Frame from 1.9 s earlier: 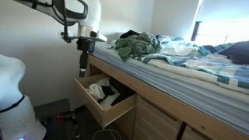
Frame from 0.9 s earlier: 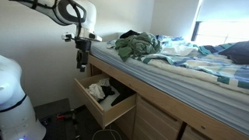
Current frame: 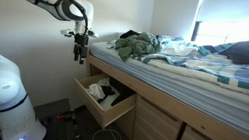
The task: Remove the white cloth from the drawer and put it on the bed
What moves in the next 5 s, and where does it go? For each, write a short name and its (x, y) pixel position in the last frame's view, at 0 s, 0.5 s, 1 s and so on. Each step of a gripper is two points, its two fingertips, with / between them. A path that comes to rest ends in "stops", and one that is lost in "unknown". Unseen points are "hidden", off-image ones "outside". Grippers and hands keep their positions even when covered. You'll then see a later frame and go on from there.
gripper: (82, 64)/(77, 61) (80, 65)/(75, 61) (79, 65)/(73, 61) (80, 65)/(73, 61) (82, 66)/(75, 62) (84, 70)/(77, 66) (84, 72)/(78, 68) (84, 72)/(78, 68) (85, 74)/(78, 70) (85, 74)/(78, 72) (85, 76)/(79, 74)

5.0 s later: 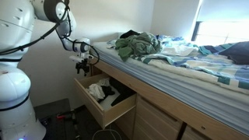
white cloth: (96, 92) (96, 92) (96, 92) (96, 92) (96, 92) (96, 92) (96, 92) (96, 93) (96, 92) (94, 89) (92, 85)
gripper: (85, 76)/(79, 74) (89, 77)/(84, 74) (89, 84)/(85, 81) (89, 86)/(85, 83) (92, 87)/(88, 84) (95, 88)/(91, 85) (97, 91)/(93, 88) (96, 92)/(94, 90) (96, 91)/(95, 90) (94, 85)/(94, 85) (92, 79)/(92, 79)

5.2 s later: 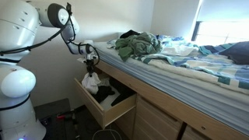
white cloth: (91, 83) (90, 78) (91, 75) (92, 74) (93, 75) (93, 69) (94, 61) (100, 53) (105, 47) (105, 46) (109, 36)
gripper: (91, 77)/(91, 77) (90, 71)/(90, 71) (91, 65)/(91, 65) (92, 59)/(92, 59) (92, 60)/(91, 60) (92, 57)/(92, 57) (94, 42)/(94, 42) (101, 30)/(101, 30) (107, 22)/(106, 22) (106, 22)/(106, 22) (111, 5)/(111, 5)

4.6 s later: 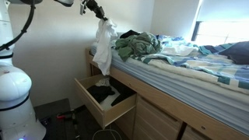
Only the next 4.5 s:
white cloth: (105, 45) (110, 34) (116, 23) (117, 18) (117, 21) (121, 25) (121, 26) (119, 35) (118, 39) (118, 39)
gripper: (107, 21)/(107, 21) (112, 2)/(112, 2) outside outside outside (121, 7)/(121, 7) (121, 8)/(121, 8) (119, 26)/(119, 26) (117, 36)/(117, 36) (117, 33)/(115, 34)

